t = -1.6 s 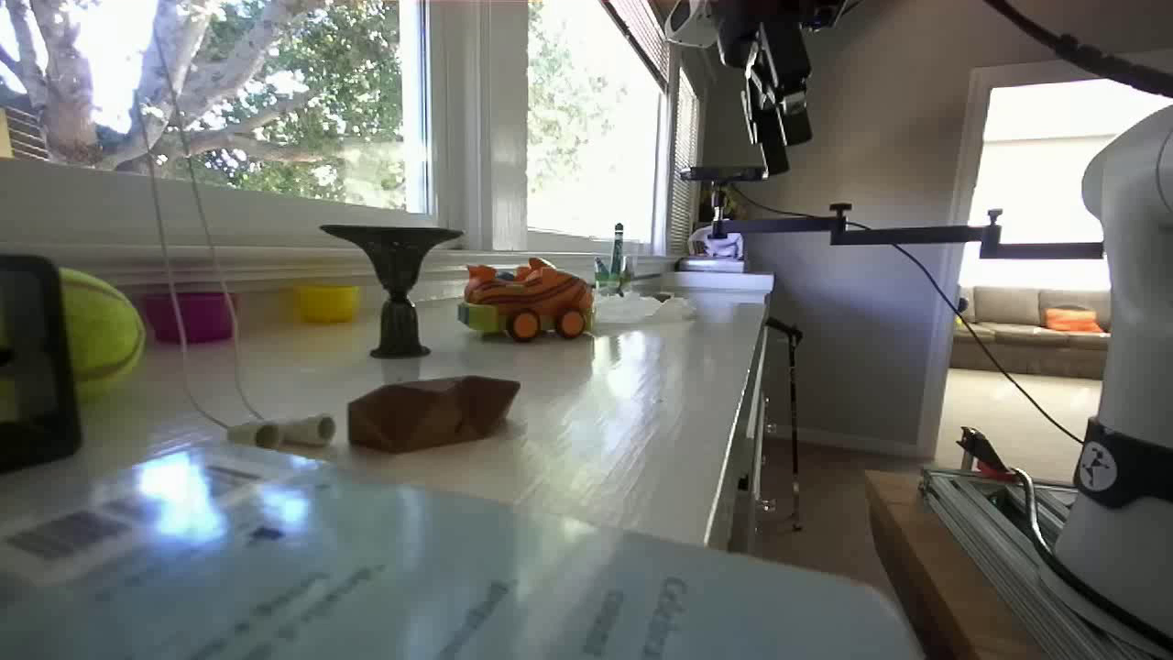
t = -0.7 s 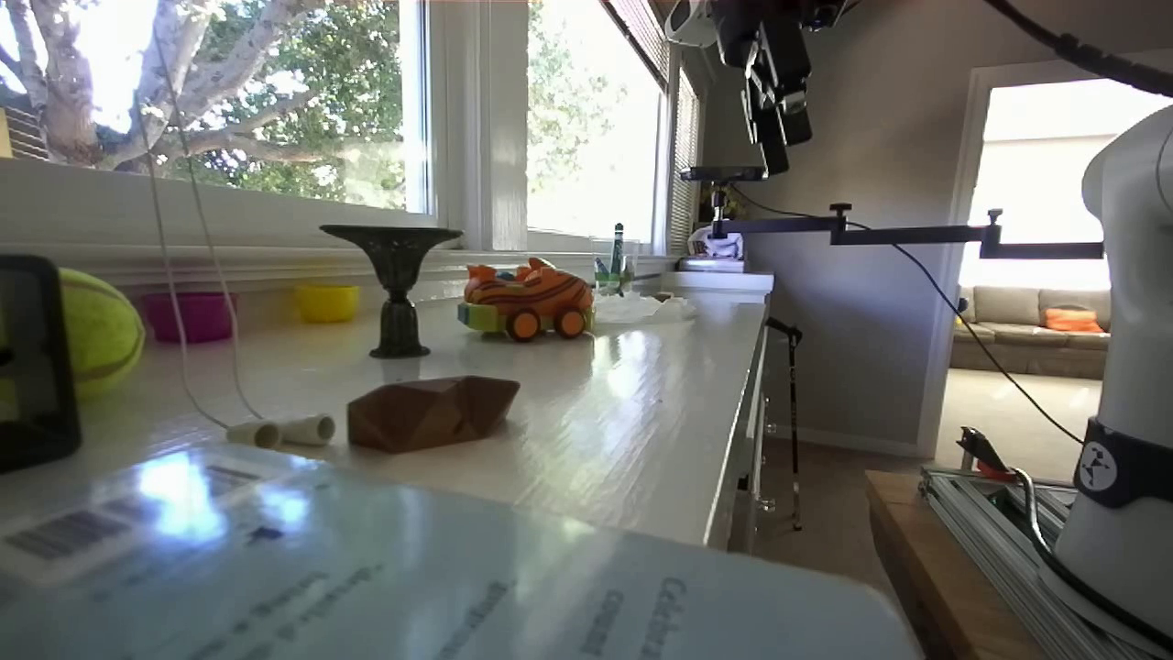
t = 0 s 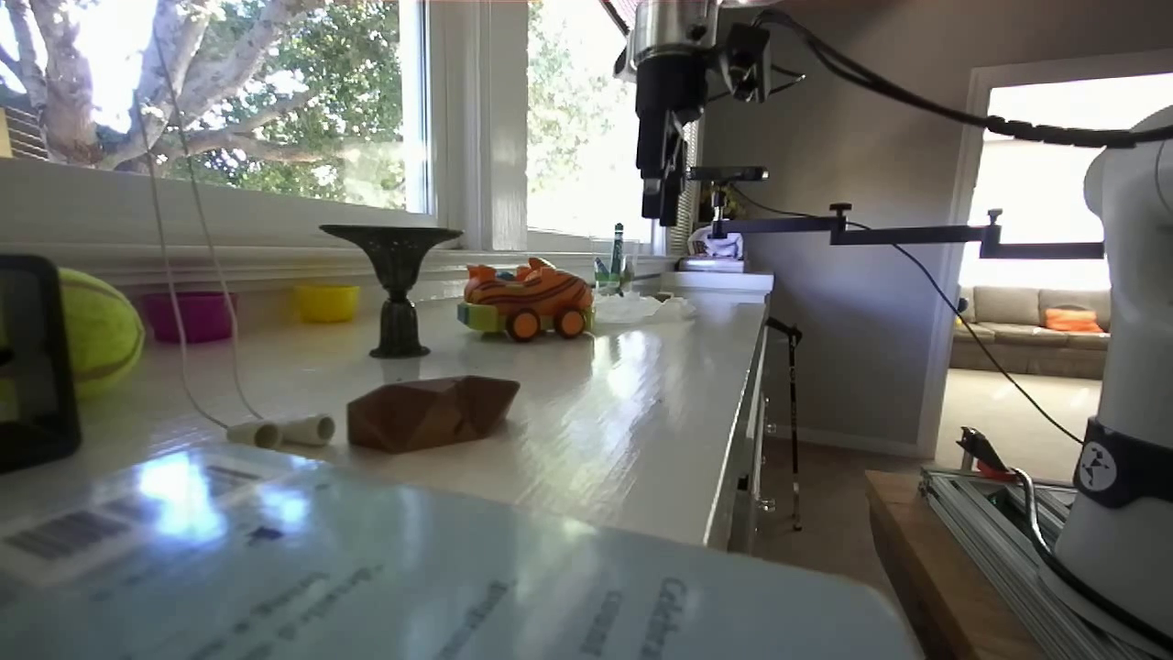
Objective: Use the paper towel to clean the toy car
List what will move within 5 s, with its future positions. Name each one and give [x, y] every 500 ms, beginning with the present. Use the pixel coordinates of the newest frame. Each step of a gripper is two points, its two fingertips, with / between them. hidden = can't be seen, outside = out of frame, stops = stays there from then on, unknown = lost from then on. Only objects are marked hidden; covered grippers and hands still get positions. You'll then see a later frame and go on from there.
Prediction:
white paper towel: [625, 310] [625, 310] [625, 310] [625, 310] [616, 306] [599, 299] [535, 262] [526, 225] [583, 230] [633, 257] [629, 270]
gripper: [671, 223]/[656, 217] [616, 275]/[585, 279] [609, 292]/[572, 297] [605, 304]/[577, 306] [595, 309]/[588, 310] [581, 298]/[581, 298] [524, 246]/[523, 246] [485, 184]/[484, 184] [572, 206]/[571, 206] [614, 233]/[613, 233] [603, 248]/[602, 248]

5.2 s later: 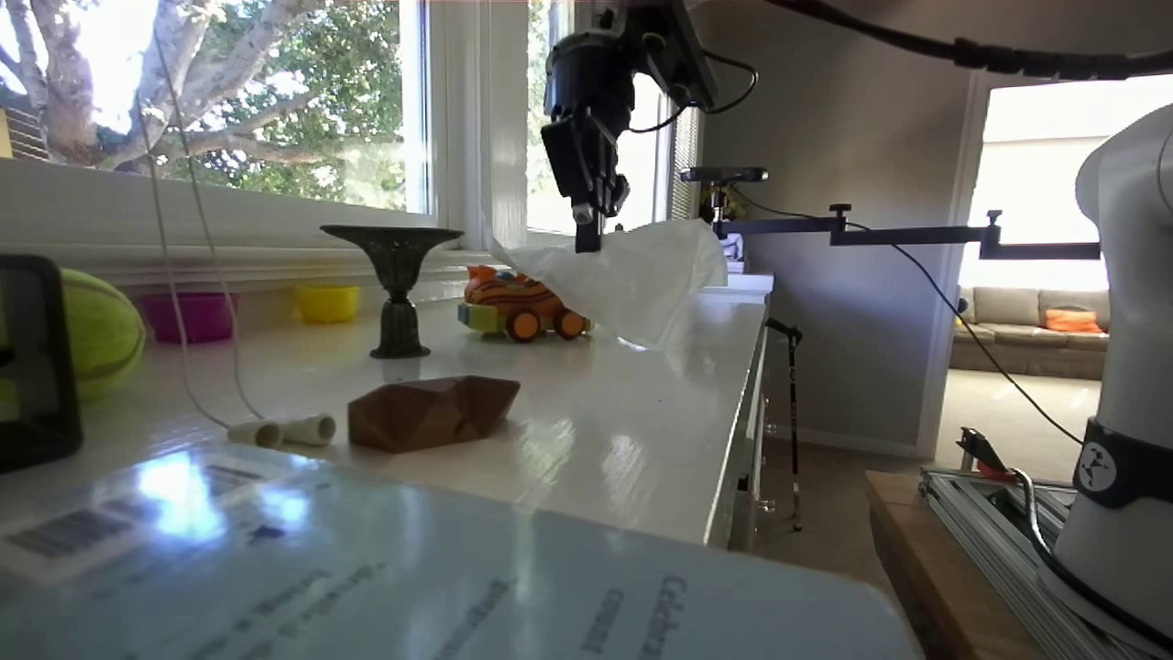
white paper towel: [623, 277] [588, 278] [562, 278] [552, 273] [553, 270] [565, 277] [576, 283] [590, 278] [606, 265] [611, 267] [605, 284]
gripper: [593, 255]/[593, 255] [552, 265]/[551, 265] [541, 275]/[540, 274] [522, 259]/[522, 258] [530, 238]/[530, 237] [551, 265]/[551, 265] [561, 279]/[560, 279] [555, 269]/[554, 269] [576, 235]/[576, 234] [585, 246]/[584, 246] [575, 278]/[575, 278]

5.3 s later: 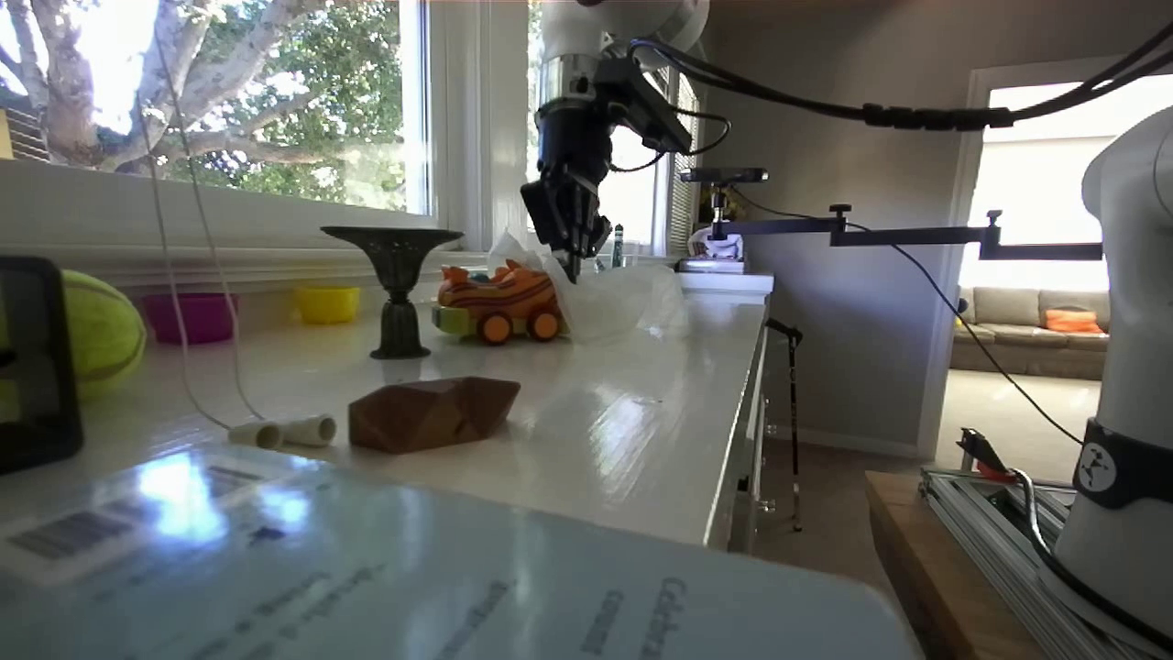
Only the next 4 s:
white paper towel: [601, 295] [591, 287] [584, 280] [586, 282] [579, 292] [578, 299] stops
gripper: [571, 292]/[570, 292] [561, 287]/[561, 287] [555, 258]/[555, 258] [568, 267]/[568, 267] [562, 272]/[562, 272] [556, 291]/[555, 291] [566, 287]/[550, 289] [608, 228]/[586, 217] [584, 187]/[570, 174]

